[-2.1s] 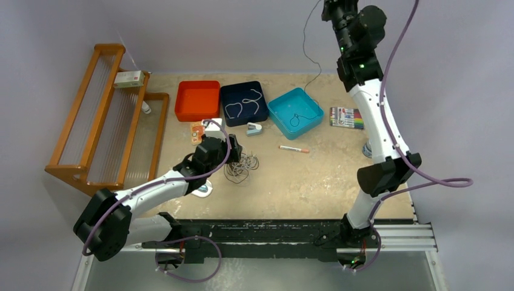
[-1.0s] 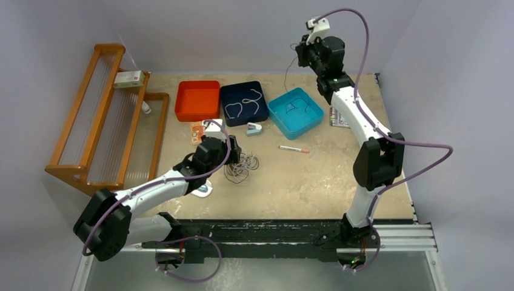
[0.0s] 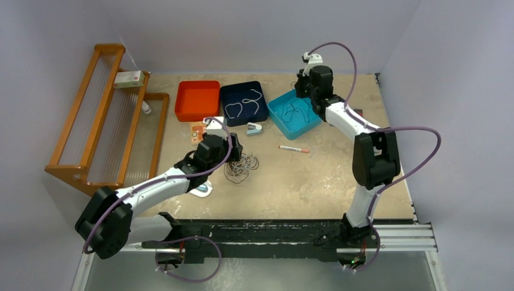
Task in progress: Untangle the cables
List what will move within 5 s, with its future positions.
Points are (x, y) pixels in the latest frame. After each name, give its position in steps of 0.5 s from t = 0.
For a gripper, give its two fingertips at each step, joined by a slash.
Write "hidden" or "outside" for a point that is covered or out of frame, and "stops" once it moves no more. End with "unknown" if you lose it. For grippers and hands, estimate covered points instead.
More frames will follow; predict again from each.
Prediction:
white cable: (240, 166) (240, 166) (240, 166) (240, 166) (240, 166) (240, 166) (240, 166) (240, 166) (240, 166) (241, 164) (245, 134)
robot's left gripper: (225, 146)/(241, 147) (226, 145)/(242, 145) (226, 145)/(242, 146) (226, 145)/(243, 146) (227, 143)/(243, 143) (225, 142)/(240, 142) (225, 142)/(240, 142) (225, 141)/(240, 142) (221, 138)/(238, 138) (203, 125)/(223, 122) (208, 133)/(227, 131)
robot's right gripper: (296, 85)/(296, 85) (295, 100)/(296, 100) (297, 99)/(305, 99) (300, 90)/(310, 90) (290, 103)/(299, 102) (265, 131)/(272, 125) (247, 147)/(251, 136) (239, 156)/(242, 145) (241, 146)/(241, 146) (250, 145)/(250, 145) (255, 112)/(255, 112)

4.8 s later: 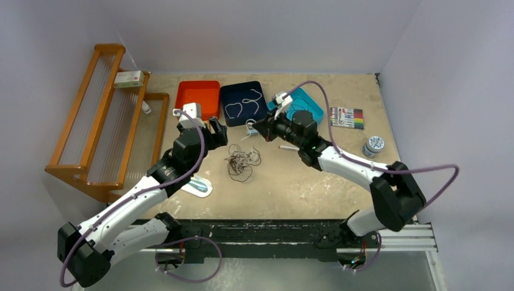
white cable: (245, 147) (245, 109) (249, 95) (246, 98) (247, 95) (244, 96) (243, 101) (245, 98) stops
robot's left gripper: (206, 129)/(225, 126) (210, 138)/(229, 136) (213, 140)/(231, 138) (202, 140)/(221, 136) (196, 142)/(214, 136) (198, 142)/(215, 137) (198, 143)/(216, 138) (205, 142)/(222, 138) (221, 146)/(236, 144) (232, 148)/(247, 148) (230, 144)/(243, 144)
robot's right gripper: (253, 124)/(253, 124) (257, 96)/(257, 96) (258, 74)/(258, 74) (246, 79)/(246, 79) (247, 74)/(247, 74) (242, 80)/(242, 80) (241, 87)/(245, 85) (249, 89)/(255, 86) (263, 110)/(270, 107) (264, 128)/(270, 126) (251, 145)/(256, 143)

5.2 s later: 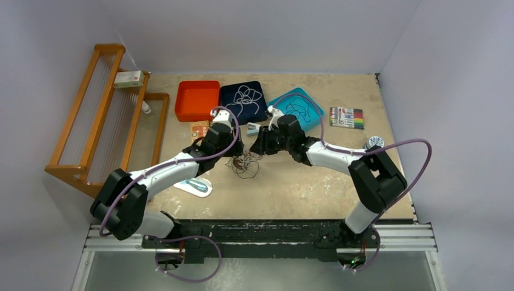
white cable: (246, 159) (246, 159) (246, 159) (247, 157) (249, 149) (254, 130) (261, 106) (276, 88) (298, 76) (313, 72) (318, 75)
robot's left gripper: (229, 145)/(243, 145) (229, 145)/(242, 145) (229, 145)/(242, 145) (229, 145)/(242, 145) (234, 151)/(243, 151) (234, 155)/(242, 155) (236, 154)/(242, 154) (235, 153)/(244, 153) (235, 153)/(244, 153) (234, 153)/(244, 153) (234, 153)/(240, 152)
robot's right gripper: (251, 149)/(256, 148) (252, 154)/(258, 153) (250, 152)/(254, 151) (253, 148)/(253, 148) (252, 138)/(252, 138) (255, 107)/(255, 107) (268, 74)/(268, 74) (292, 45)/(292, 45) (329, 21)/(329, 21) (359, 3)/(359, 3) outside

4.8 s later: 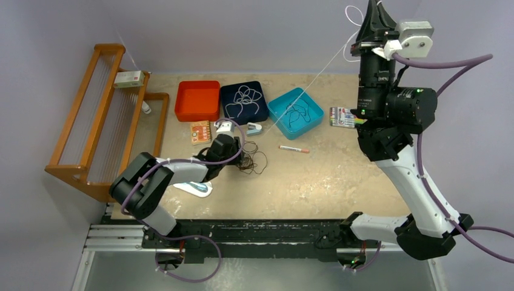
white cable: (321, 72) (310, 83) (293, 105) (289, 140) (290, 153) stops
robot's left gripper: (235, 153)/(243, 153) (233, 147)/(234, 147) (230, 134)/(231, 134) (234, 132)/(235, 132) (243, 130)/(244, 130) (243, 130)/(244, 130) (242, 130)/(243, 130) (242, 130)/(243, 130) (238, 128)/(239, 128) (224, 126)/(233, 126) (224, 140)/(237, 139)
robot's right gripper: outside (375, 3)/(375, 3) (326, 59)/(326, 59) (311, 128)/(311, 128) (310, 133)/(325, 135) (262, 144)/(272, 133) (251, 148)/(257, 137) (247, 141)/(250, 137) (250, 140)/(250, 140) (261, 143)/(261, 143) (267, 138)/(267, 138)

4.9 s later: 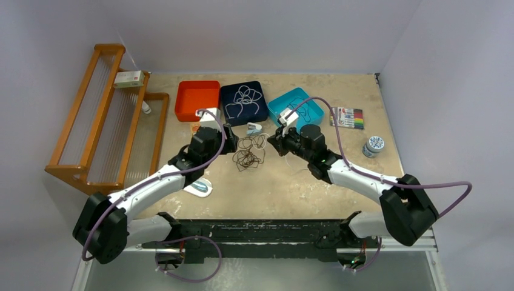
white cable: (290, 156) (289, 154) (289, 154) (289, 154) (289, 154) (291, 140) (308, 131) (312, 133) (313, 156) (317, 162) (320, 167)
robot's left gripper: (224, 138)/(237, 137) (227, 144)/(239, 145) (235, 142)/(247, 145) (241, 138)/(250, 141) (244, 132)/(245, 132) (229, 141)/(230, 141) (223, 148)/(224, 148) (226, 150)/(227, 150) (220, 152)/(228, 151) stops
robot's right gripper: (267, 138)/(267, 138) (264, 134)/(264, 134) (263, 133)/(263, 133) (261, 135)/(261, 135) (263, 133)/(263, 133) (283, 117)/(283, 117) (315, 108)/(315, 108) (321, 109)/(321, 109) (316, 139)/(316, 139) (335, 166)/(336, 166) (336, 157)/(345, 172)

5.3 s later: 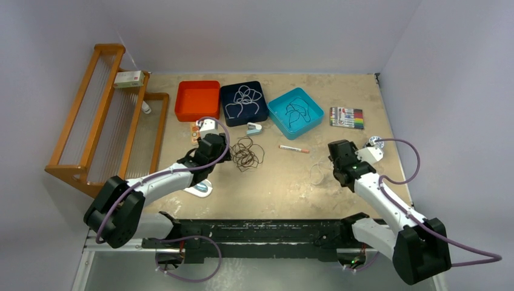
white cable: (323, 170) (323, 172) (323, 172) (323, 172) (323, 172) (325, 156) (327, 137) (327, 97) (280, 80) (247, 87) (244, 95)
robot's left gripper: (217, 150)/(228, 148) (217, 149)/(229, 147) (217, 149)/(229, 147) (218, 148)/(229, 146) (218, 148)/(228, 146) (217, 147)/(228, 145) (215, 142)/(226, 140) (211, 139)/(222, 136) (210, 140)/(222, 138) (196, 144)/(210, 139) (192, 144)/(206, 139)
robot's right gripper: (339, 157)/(350, 172) (337, 155)/(348, 169) (341, 148)/(351, 164) (334, 161)/(342, 177) (337, 163)/(342, 172) (338, 164)/(338, 164) (345, 134)/(345, 134) (337, 91)/(337, 91) (278, 62)/(278, 62) (247, 75)/(247, 75) (245, 92)/(245, 92)

